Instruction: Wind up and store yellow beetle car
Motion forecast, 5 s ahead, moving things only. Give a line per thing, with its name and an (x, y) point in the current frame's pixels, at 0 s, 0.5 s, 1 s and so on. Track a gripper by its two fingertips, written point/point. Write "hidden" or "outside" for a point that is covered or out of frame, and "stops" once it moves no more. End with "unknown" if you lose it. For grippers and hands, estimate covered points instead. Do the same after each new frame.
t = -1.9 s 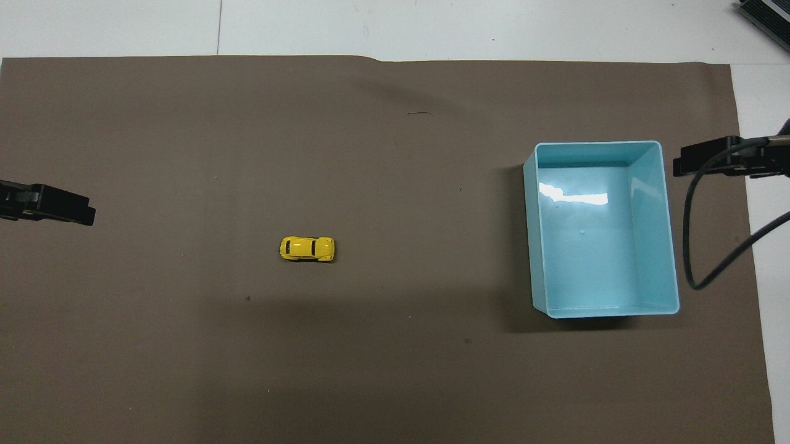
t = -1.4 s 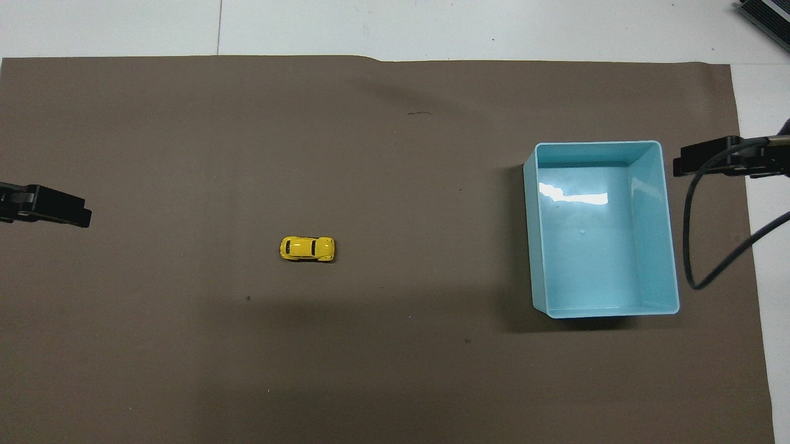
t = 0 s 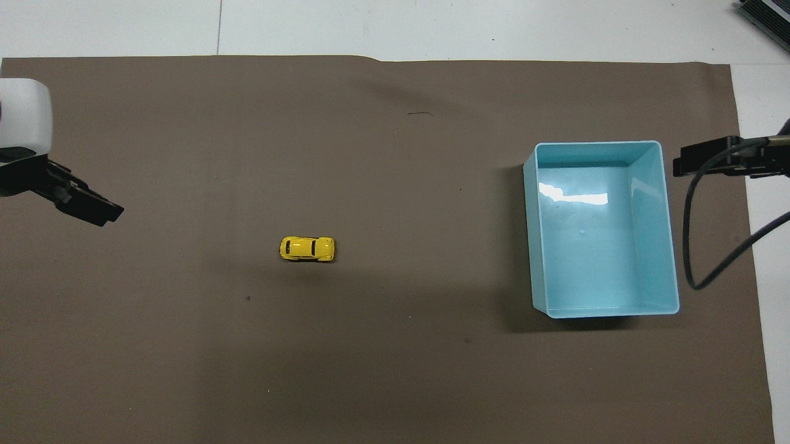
yellow beetle toy car: (307, 249) (307, 249) (307, 249) (307, 249) (307, 249) (307, 249) (307, 246) (303, 242) (311, 245) (327, 251) (322, 253)
robot's left gripper: (112, 211)/(61, 176) (139, 219)/(108, 168) (169, 220)/(159, 163) (225, 220)/(225, 170) (275, 238)/(277, 192) (301, 261)/(300, 217) (308, 256)/(305, 230) (307, 252)/(305, 232) (297, 249)/(296, 229) (331, 261)/(330, 241) (325, 262)/(325, 241)

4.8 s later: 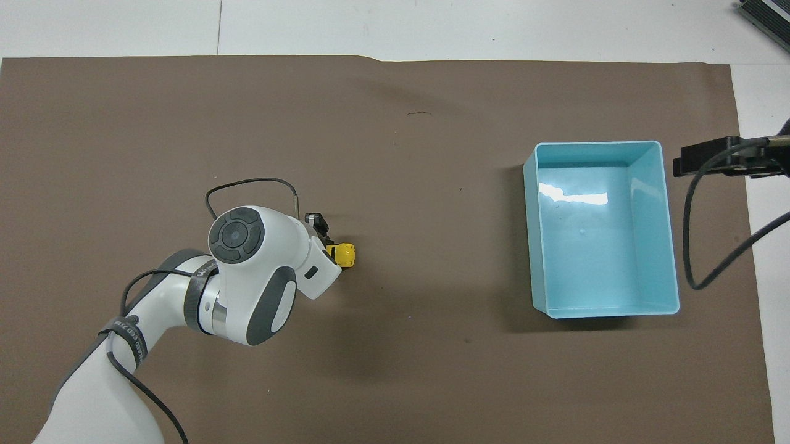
yellow beetle toy car: (328, 254) (308, 252) (280, 247) (255, 243) (252, 243) (341, 247) (480, 249) (502, 249) stops
robot's left gripper: (328, 263)/(328, 242) (307, 259)/(307, 238) (279, 254)/(280, 234) (249, 250)/(250, 229) (243, 254)/(245, 228) (221, 237)/(217, 191) (184, 197)/(157, 153) (140, 172)/(86, 149) (113, 179)/(47, 173) (89, 206)/(18, 201) (86, 207)/(14, 201)
robot's right gripper: (754, 168)/(681, 167) (754, 168)/(681, 167) (754, 168)/(681, 167) (754, 168)/(681, 167) (754, 168)/(681, 167) (754, 168)/(681, 167) (741, 198)/(668, 201) (719, 224)/(657, 252) (669, 209)/(628, 263) (597, 211)/(571, 268) (546, 210)/(537, 264)

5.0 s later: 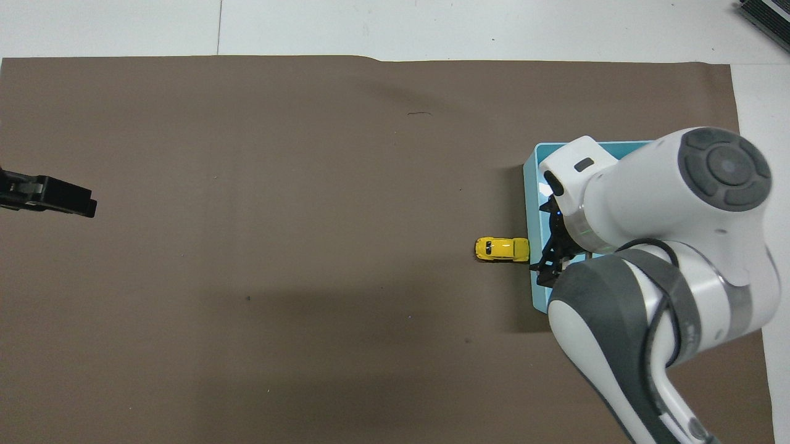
yellow beetle toy car: (502, 249) (502, 249) (502, 249) (502, 249) (502, 249) (501, 240) (511, 230) (555, 226) (601, 233) (600, 245) (591, 249)
robot's right gripper: (547, 211)/(538, 265) (523, 212)/(520, 262) (515, 222)/(513, 269) (500, 223)/(501, 265) (493, 235)/(494, 259) (489, 226)/(490, 249) (484, 217)/(484, 243) (541, 213)/(542, 239) (594, 221)/(597, 246) (589, 233)/(592, 257) (581, 235)/(584, 258)

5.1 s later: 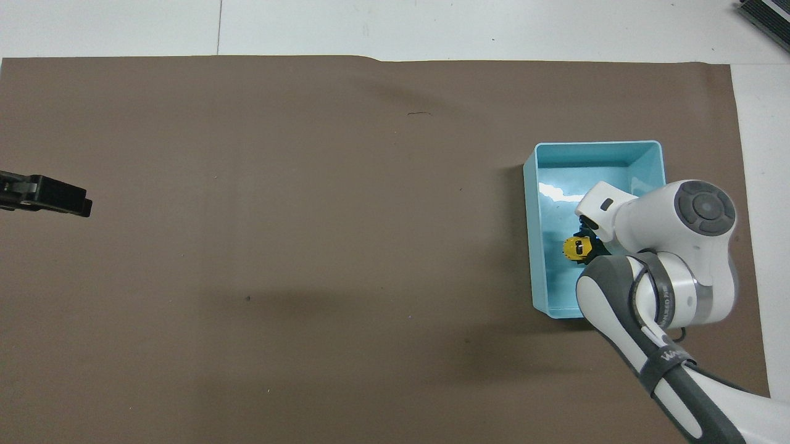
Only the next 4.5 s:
yellow beetle toy car: (590, 249) (586, 250) (599, 250) (614, 252) stops
robot's right gripper: (580, 235)/(583, 259) (573, 235)/(577, 262) (580, 215)/(587, 259) (599, 194)/(593, 243) (635, 179)/(611, 228) (678, 193)/(631, 232) (714, 197)/(651, 220) (726, 206)/(656, 215) (736, 205)/(666, 212) (739, 206)/(669, 213)

